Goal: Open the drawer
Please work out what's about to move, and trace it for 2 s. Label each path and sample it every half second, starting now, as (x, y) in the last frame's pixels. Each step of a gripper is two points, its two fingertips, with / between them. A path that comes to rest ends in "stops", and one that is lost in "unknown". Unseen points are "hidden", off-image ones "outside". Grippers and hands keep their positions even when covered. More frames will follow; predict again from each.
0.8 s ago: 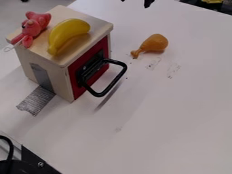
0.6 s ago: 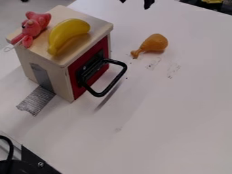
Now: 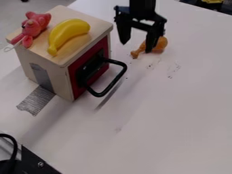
wooden drawer with red front: (70, 57) (71, 57) (75, 59) (101, 71) (109, 74)
black robot gripper: (124, 44)/(148, 53) (111, 77)/(132, 89) (113, 94)/(125, 103) (145, 108)/(153, 113) (150, 103)/(167, 113)

